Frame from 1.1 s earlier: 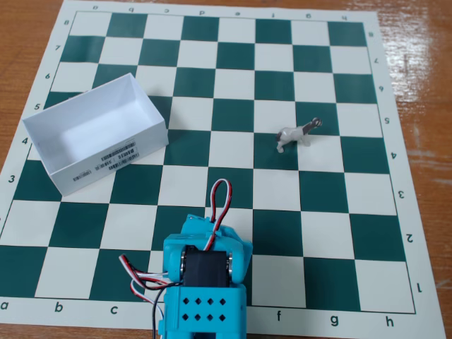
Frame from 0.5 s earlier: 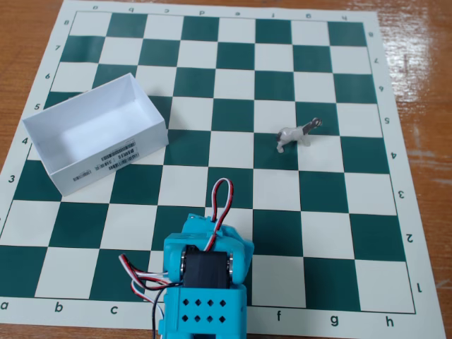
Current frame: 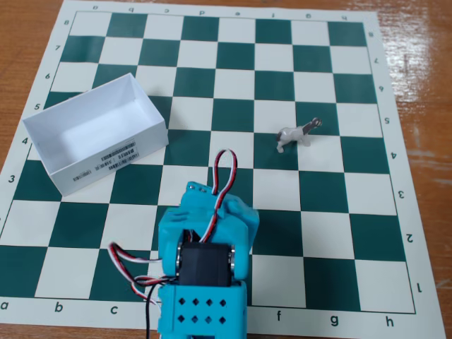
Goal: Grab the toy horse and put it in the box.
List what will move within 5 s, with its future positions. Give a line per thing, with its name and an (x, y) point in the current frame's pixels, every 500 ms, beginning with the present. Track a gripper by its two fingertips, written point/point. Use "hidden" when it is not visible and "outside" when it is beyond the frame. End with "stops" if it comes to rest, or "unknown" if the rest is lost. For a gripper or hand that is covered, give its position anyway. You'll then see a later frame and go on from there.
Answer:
gripper: outside (220, 270)/(219, 272) (233, 255)/(232, 256) (243, 253)/(234, 263) (266, 219)/(254, 231) (270, 216)/(259, 227) (268, 212)/(258, 223) (264, 217)/(255, 227) (264, 217)/(260, 222) (257, 215)/(254, 218) (219, 195)/(217, 199)

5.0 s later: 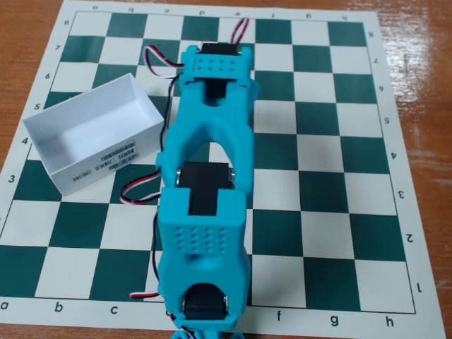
gripper: (219, 195)/(217, 199) (158, 180)/(159, 184) (133, 179)/(134, 184) (135, 172)/(139, 185) (142, 180)/(144, 186) (167, 205)/(167, 205) (196, 293)/(196, 293) (212, 327)/(212, 327) outside outside outside

